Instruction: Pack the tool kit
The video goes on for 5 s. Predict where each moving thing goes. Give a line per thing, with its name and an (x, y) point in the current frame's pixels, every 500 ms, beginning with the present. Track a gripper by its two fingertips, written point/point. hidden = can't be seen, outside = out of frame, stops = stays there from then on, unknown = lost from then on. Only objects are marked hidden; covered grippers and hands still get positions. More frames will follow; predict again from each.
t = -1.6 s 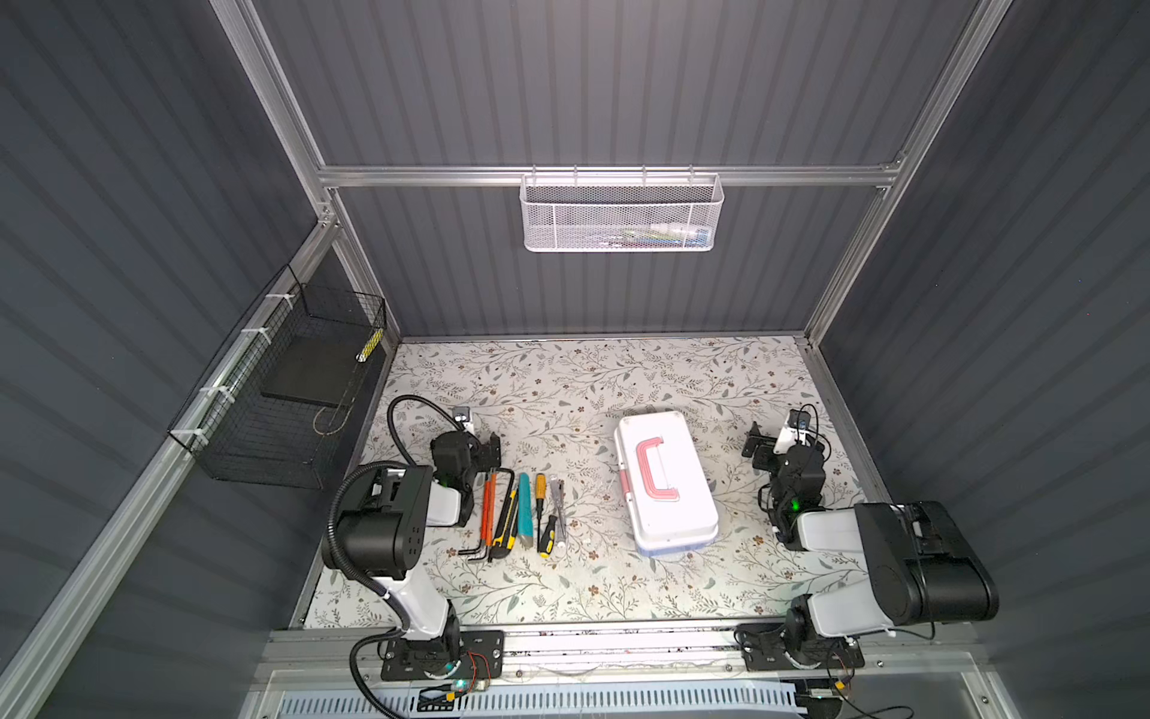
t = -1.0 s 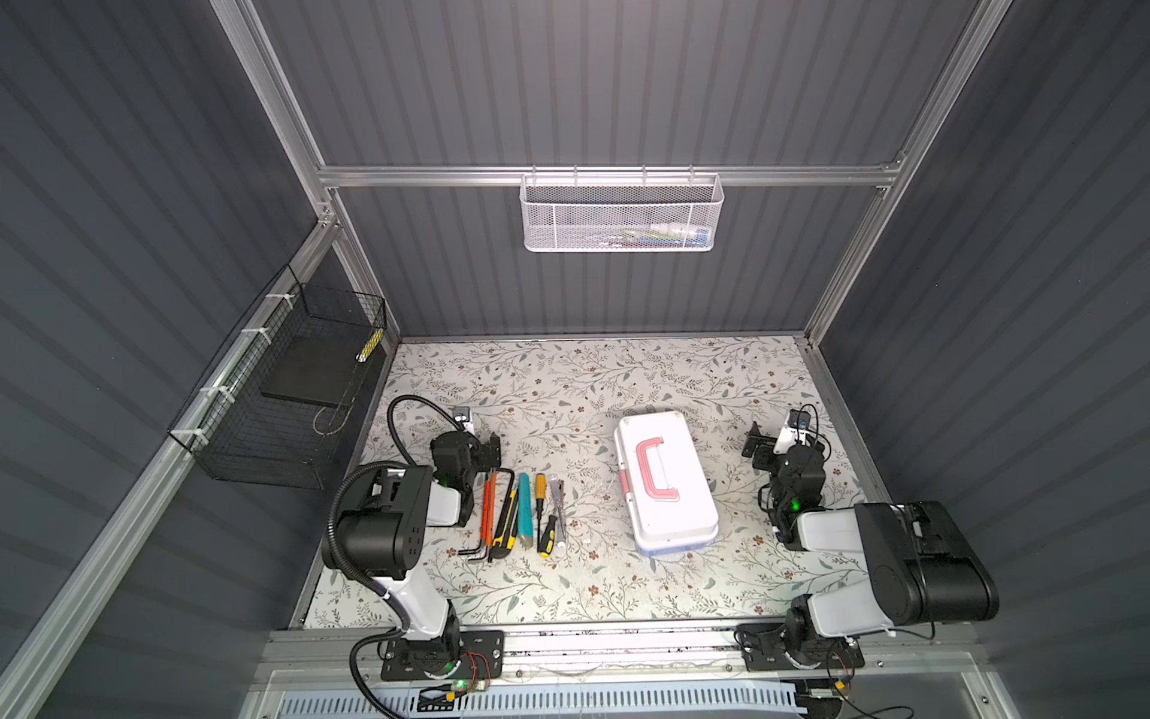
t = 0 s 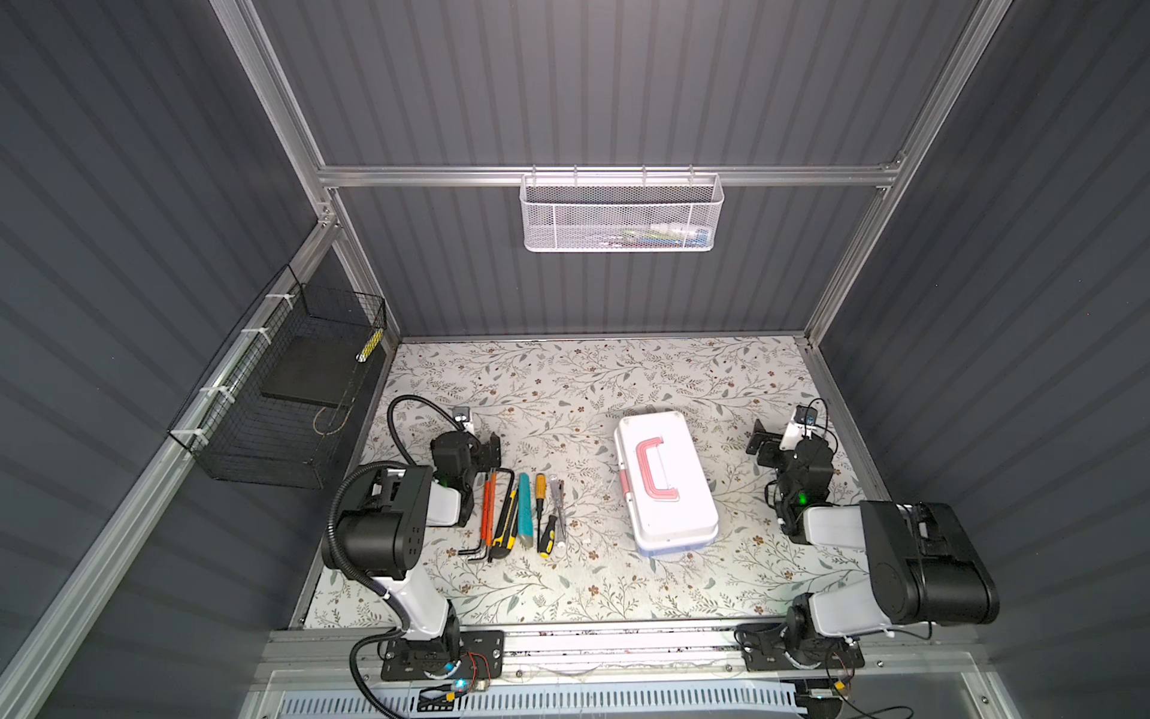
robot's left gripper: (451, 435)/(492, 434) (443, 433)/(485, 430) (482, 446)/(519, 435) (537, 477)/(571, 468) (575, 486)/(609, 481) (589, 478)/(622, 473) (590, 481)/(624, 476) (579, 482)/(615, 476) (577, 481)/(615, 478) (576, 483)/(614, 480) (574, 494)/(612, 493)
robot's right gripper: (756, 422)/(801, 429) (765, 417)/(807, 425) (711, 418)/(739, 418) (644, 478)/(668, 473) (636, 488)/(662, 483) (628, 483)/(655, 478) (626, 484)/(650, 481) (624, 483)/(638, 479) (648, 476)/(652, 476) (637, 473)/(661, 475) (625, 484)/(654, 486)

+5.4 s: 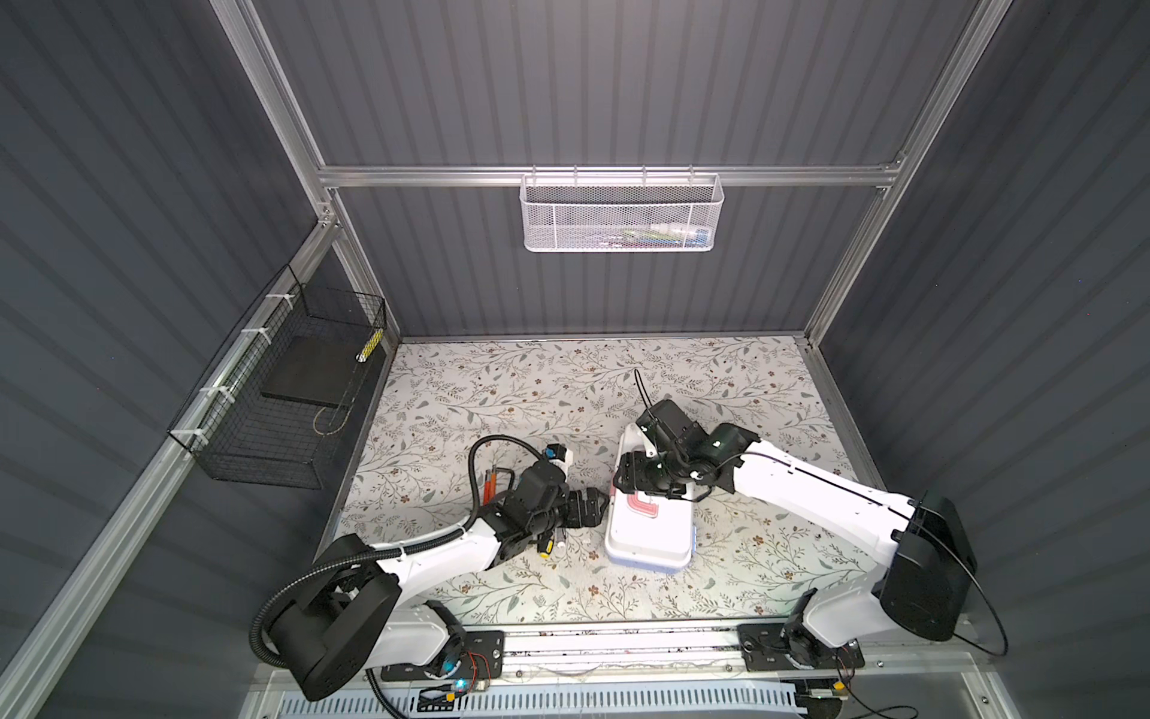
robot's left gripper: (570, 499)/(608, 499) (572, 501)/(610, 503) (572, 499)/(611, 501) (568, 494)/(608, 496) (559, 498)/(601, 498) (549, 488)/(592, 489) (518, 477)/(565, 475) (518, 487)/(565, 486) (527, 489)/(572, 491) (536, 492)/(580, 496) (536, 475)/(582, 476)
robot's right gripper: (615, 481)/(644, 484) (608, 478)/(639, 481) (611, 470)/(630, 479) (623, 470)/(631, 479) (646, 475)/(651, 482) (660, 469)/(678, 474) (642, 464)/(671, 465) (640, 481)/(665, 481) (650, 483)/(665, 484) (659, 484)/(664, 485) (649, 483)/(652, 484)

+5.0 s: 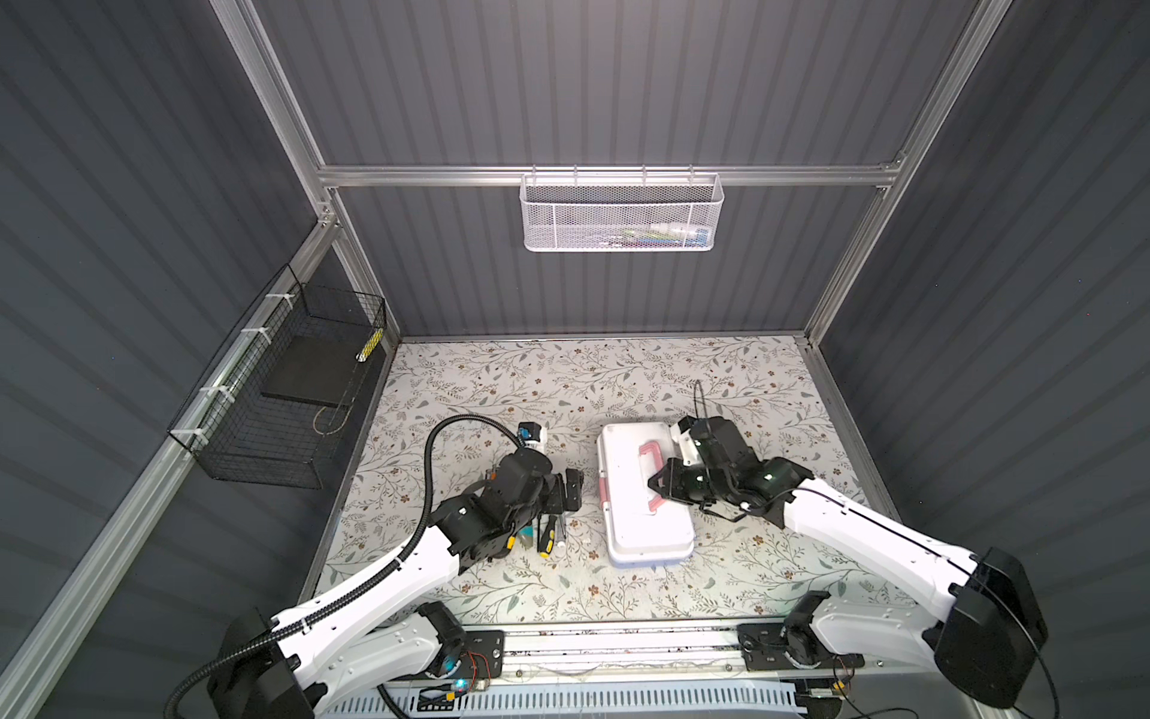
blue toolbox with white lid and pink handle: (647, 493) (638, 487) (647, 487) (649, 491) (652, 491) (654, 491) (657, 490) (664, 486) (666, 474) stops
robot's left gripper: (536, 475)/(582, 476) (564, 476)/(607, 479) (589, 472)/(629, 469) (608, 465)/(647, 457) (617, 475)/(658, 466) (622, 473)/(663, 463) (633, 471)/(671, 461) (654, 467)/(685, 458) (614, 457)/(656, 456) (574, 467)/(618, 467) (569, 482)/(613, 482)
robot's right gripper: (649, 483)/(652, 484) (660, 479)/(662, 481) (678, 482)/(680, 484) (682, 489)/(684, 490) (683, 488)/(685, 489) (683, 488)/(685, 489) (684, 488)/(687, 489) (688, 487)/(691, 488) (694, 473)/(696, 474) (692, 469)/(695, 470) (680, 466)/(683, 466)

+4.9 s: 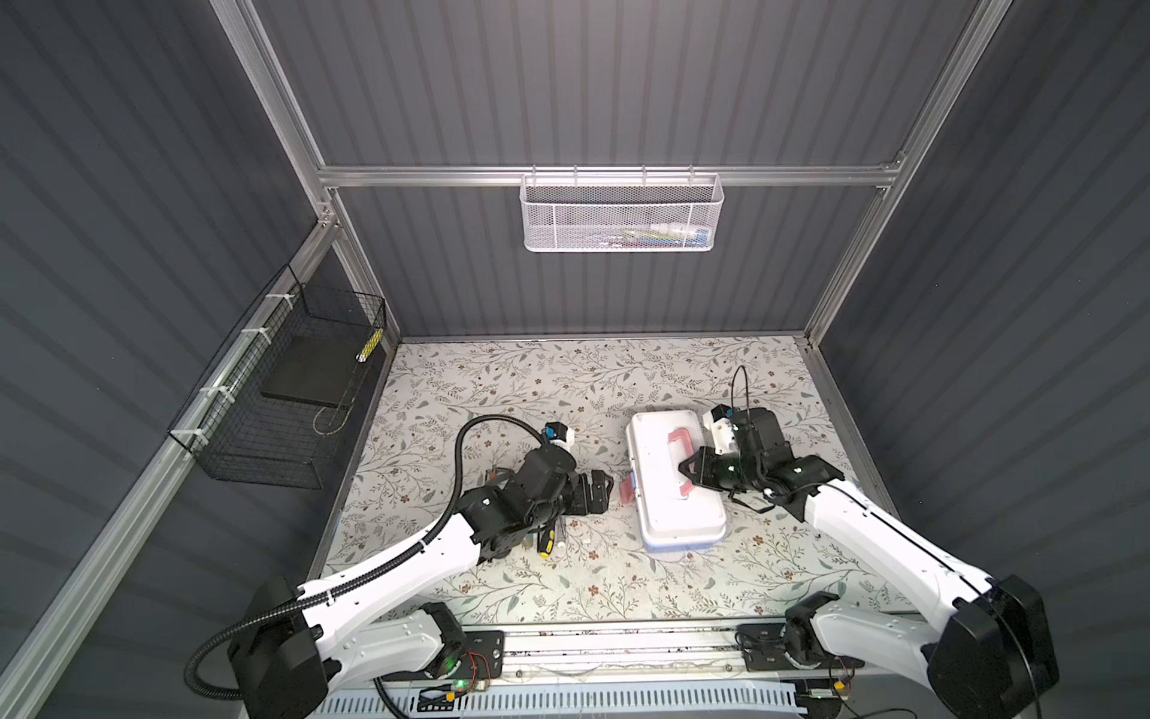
robot's left gripper: (568, 482)/(612, 482) (565, 486)/(609, 485) (568, 486)/(600, 485) (582, 492)/(612, 491) (585, 491)/(614, 490) (585, 493)/(614, 493) (583, 491)/(611, 489) (589, 490)/(612, 489) (594, 492)/(614, 491) (599, 493)/(615, 492) (608, 489)/(622, 488)
robot's right gripper: (681, 467)/(684, 468) (675, 464)/(678, 465) (683, 465)/(685, 467) (685, 465)/(686, 467) (684, 464)/(685, 466) (691, 459)/(692, 462) (716, 461)/(717, 464) (731, 465)/(735, 473) (740, 468)/(748, 481) (760, 465)/(768, 480) (778, 463)/(785, 481)

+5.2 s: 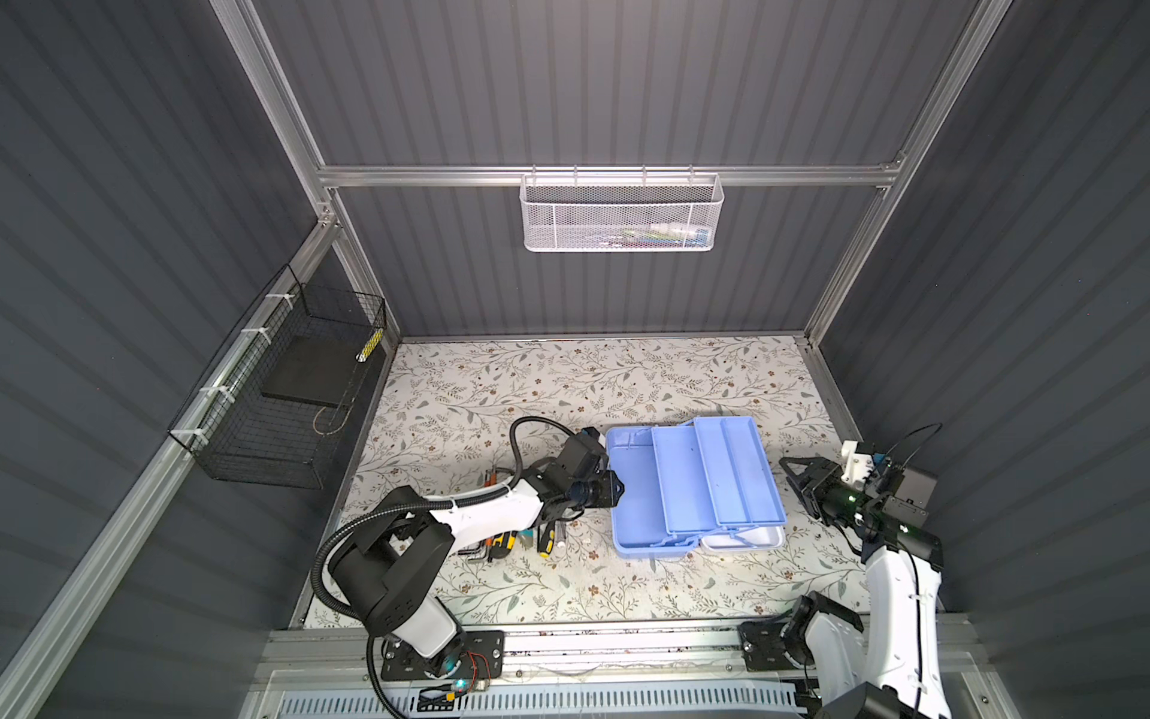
robot's left gripper: (609, 489)/(624, 488) (610, 479)/(630, 479) (607, 495)/(629, 496) (625, 498)/(649, 502) (615, 490)/(652, 496) (514, 455)/(563, 449) (444, 505)/(490, 483) (446, 514)/(492, 495) (446, 512)/(492, 493) (452, 515)/(498, 498) (454, 514)/(500, 498)
robot's right gripper: (782, 460)/(789, 477) (742, 464)/(762, 473) (720, 463)/(743, 469) (711, 439)/(735, 444) (703, 423)/(727, 428) (692, 422)/(717, 423) (577, 503)/(597, 493) (557, 533)/(573, 525) (554, 530)/(569, 522) (568, 530)/(581, 523) (571, 526)/(577, 522)

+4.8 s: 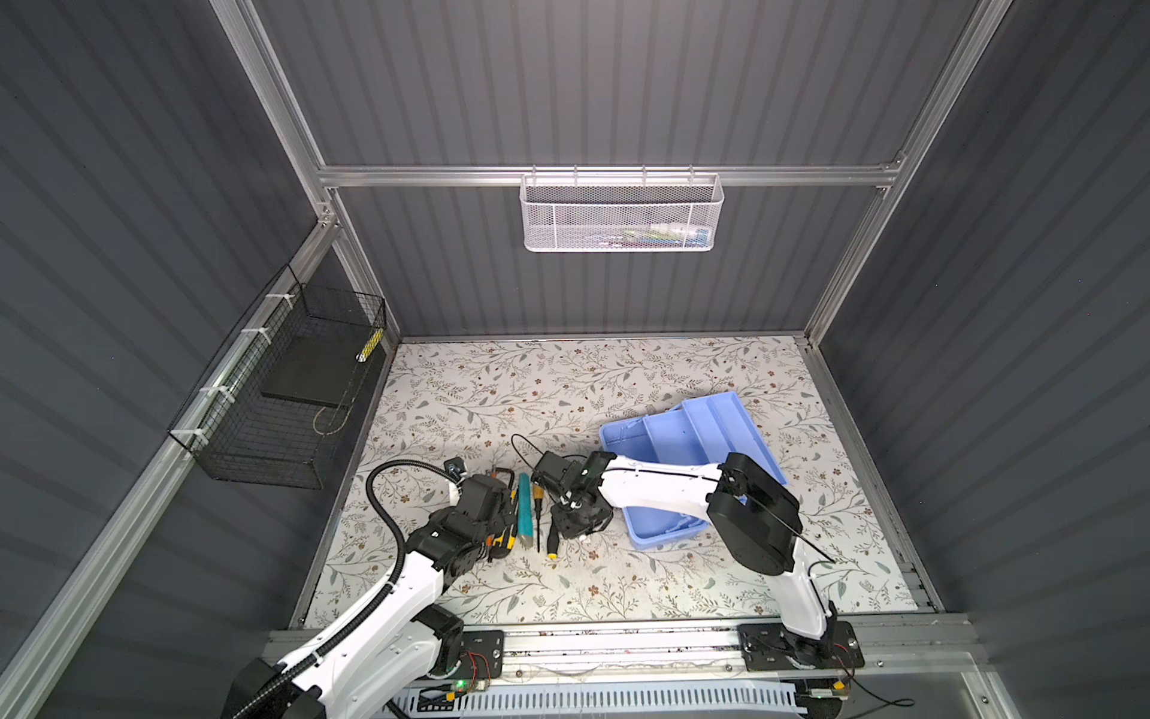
robot's right gripper: (570, 528)/(579, 523) (572, 519)/(579, 515) (589, 485)/(596, 481) (590, 487)/(597, 484) (703, 441)/(711, 440) (728, 466)/(736, 465) (721, 466)/(728, 465) (714, 466)/(731, 464) (666, 446)/(687, 437) (577, 475)/(597, 460) (557, 478)/(576, 464)

